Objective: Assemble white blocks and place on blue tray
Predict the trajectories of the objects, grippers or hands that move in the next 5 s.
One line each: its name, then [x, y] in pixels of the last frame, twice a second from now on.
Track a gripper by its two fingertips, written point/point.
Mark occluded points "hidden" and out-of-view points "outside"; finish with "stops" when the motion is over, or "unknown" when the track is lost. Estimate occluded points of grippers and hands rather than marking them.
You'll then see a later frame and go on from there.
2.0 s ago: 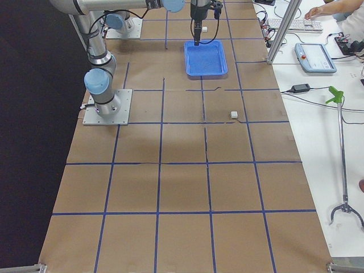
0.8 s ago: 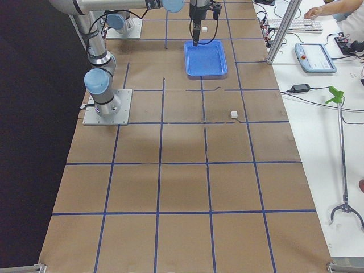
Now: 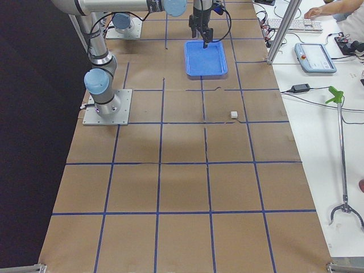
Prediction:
small white block: hidden hidden hidden hidden [205, 29] [207, 29] [208, 32] [204, 42] [202, 50] [201, 54] [201, 56]
robot's left gripper: outside [206, 9]/[207, 15] [206, 22]/[206, 29] [204, 25]/[204, 31] [204, 28]/[204, 30] [207, 26]/[206, 28] [209, 31]/[205, 33] [207, 41]/[202, 41] [203, 50]/[198, 50] [203, 54]/[198, 54] [202, 56]/[197, 56]
robot's right gripper: [195, 38]/[205, 48] [199, 55]/[216, 60] [220, 73]/[238, 72] [231, 87]/[249, 85] [233, 104]/[249, 103] [233, 111]/[248, 110] [229, 114]/[244, 113] [228, 114]/[242, 113] [229, 114]/[240, 113] [233, 112]/[239, 112] [234, 101]/[240, 101]

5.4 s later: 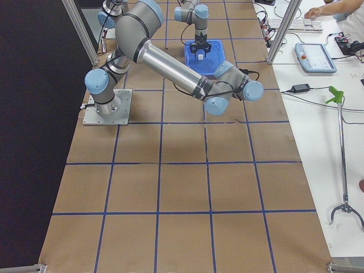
robot's left gripper: [203, 56]/[195, 56] [206, 43]/[193, 44] [197, 19]/[184, 19] [189, 4]/[176, 4] outside outside outside outside stops
robot's right gripper: [226, 90]/[232, 89] [215, 79]/[221, 78] [211, 72]/[216, 72] [207, 61]/[212, 61] [204, 61]/[209, 61] [202, 61]/[207, 61] [200, 60]/[205, 60] stops

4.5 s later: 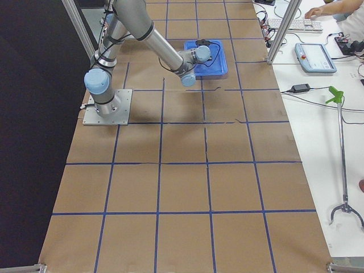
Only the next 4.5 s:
robot's right gripper: [198, 59]/[203, 59] [198, 59]/[203, 59] [198, 59]/[203, 60] [196, 59]/[204, 60] [196, 57]/[209, 59] [204, 54]/[217, 59] [210, 55]/[220, 64] [206, 54]/[210, 66] [202, 38]/[203, 50] [200, 34]/[201, 45]

